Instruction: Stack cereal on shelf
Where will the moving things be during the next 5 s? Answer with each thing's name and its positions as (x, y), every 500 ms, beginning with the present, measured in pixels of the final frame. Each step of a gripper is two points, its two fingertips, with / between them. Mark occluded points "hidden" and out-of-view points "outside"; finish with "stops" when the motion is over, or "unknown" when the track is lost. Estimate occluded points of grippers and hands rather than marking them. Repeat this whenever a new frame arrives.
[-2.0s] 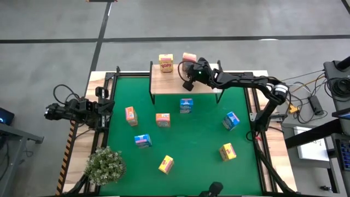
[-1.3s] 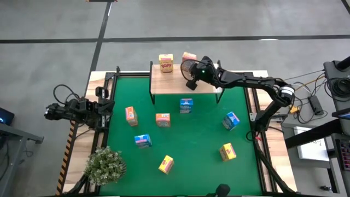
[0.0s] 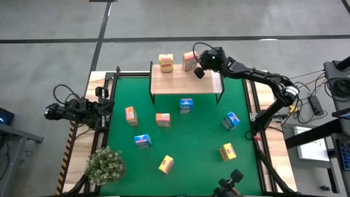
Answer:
blue cereal box: (231, 121) (231, 121) (231, 121) (231, 121) (231, 121) (231, 121) (231, 121) (231, 121) (230, 122) (225, 122) (208, 107)
robot's right gripper: (198, 60)/(198, 60) (196, 61)/(196, 61) (195, 62)/(195, 62) (199, 63)/(199, 63) (202, 97)/(202, 97) (224, 113)/(224, 113) (228, 118)/(235, 114) (230, 122)/(237, 117) (230, 121)/(234, 118) (226, 121)/(230, 119) (213, 106)/(215, 104)

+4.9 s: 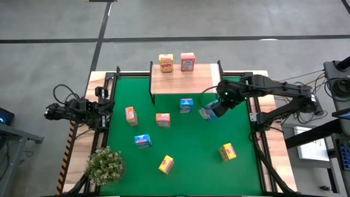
blue cereal box: (209, 111) (202, 93) (202, 80) (206, 70) (208, 65) stops
robot's right gripper: (215, 109)/(218, 107) (206, 95)/(209, 92) (206, 67)/(209, 64) (214, 62)/(215, 58) (212, 67)/(212, 63) (211, 68)/(212, 62) (211, 66)/(212, 58) (206, 73)/(208, 68) (202, 86)/(202, 85) (206, 78)/(206, 78) (209, 73)/(209, 73)

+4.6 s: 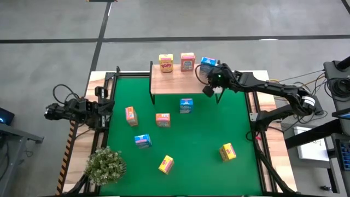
robot's left gripper: (114, 102)/(114, 102) (114, 102)/(114, 102) (114, 102)/(114, 102) (114, 102)/(114, 102) (114, 102)/(114, 102) (114, 102)/(114, 102) (118, 104)/(118, 104) (129, 107)/(129, 107) (143, 109)/(143, 109) (155, 115)/(155, 116) (163, 112)/(164, 120)
robot's right gripper: (207, 78)/(207, 78) (209, 73)/(209, 73) (207, 73)/(207, 73) (205, 72)/(205, 72) (205, 71)/(205, 71) (205, 70)/(205, 70) (198, 82)/(198, 82) (197, 91)/(197, 91) (201, 93)/(201, 93) stops

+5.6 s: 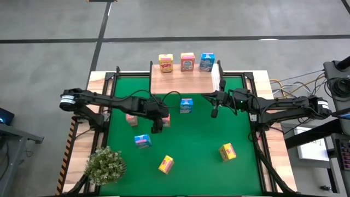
orange cereal box: (163, 120) (163, 120) (167, 117) (175, 103) (186, 80) stops
robot's left gripper: (165, 114)/(165, 123) (165, 115)/(165, 121) (167, 115)/(167, 120) (174, 94)/(174, 99) (183, 74)/(184, 79) (187, 72)/(188, 76) (187, 71)/(189, 76) (187, 69)/(189, 77) (182, 74)/(183, 81) (176, 83)/(176, 86) (175, 89)/(175, 91)
robot's right gripper: (201, 95)/(201, 95) (201, 95)/(201, 95) (201, 95)/(201, 95) (201, 96)/(201, 96) (202, 96)/(202, 96) (203, 96)/(203, 96) (203, 96)/(203, 96) (203, 96)/(203, 96) (203, 96)/(203, 96) (203, 93)/(203, 93) (200, 82)/(200, 82)

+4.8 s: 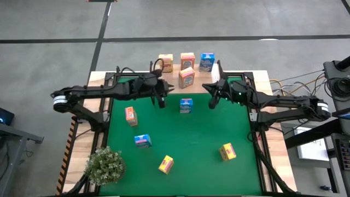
robot's left gripper: (174, 87)/(174, 88) (176, 88)/(176, 89) (178, 82)/(178, 84) (178, 81)/(179, 82) (181, 81)/(181, 82) (180, 79)/(181, 80) (179, 79)/(180, 80) (180, 90)/(180, 91) (182, 85)/(183, 87) (182, 82)/(182, 83) (182, 81)/(183, 82)
robot's right gripper: (202, 85)/(202, 85) (199, 76)/(199, 76) (199, 73)/(199, 73) (196, 73)/(196, 73) (195, 74)/(195, 74) (195, 79)/(195, 79) (197, 79)/(197, 79) (197, 89)/(197, 89) (192, 86)/(192, 86) (192, 83)/(192, 83) (192, 83)/(192, 83)

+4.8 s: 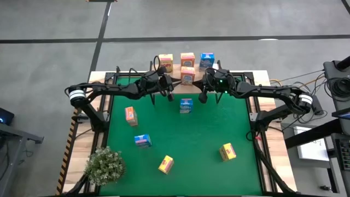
robot's left gripper: (181, 80)/(182, 82) (183, 81)/(183, 82) (182, 80)/(182, 82) (182, 80)/(182, 82) (182, 81)/(183, 82) (182, 80)/(182, 81) (181, 79)/(182, 80) (181, 82)/(181, 83) (167, 95)/(167, 96) (159, 108)/(159, 109) (149, 131)/(149, 132)
robot's right gripper: (192, 83)/(192, 83) (193, 82)/(193, 82) (193, 82)/(193, 82) (193, 80)/(193, 80) (193, 80)/(193, 80) (191, 80)/(191, 80) (192, 78)/(192, 78) (191, 83)/(191, 83) (187, 91)/(187, 91) stops

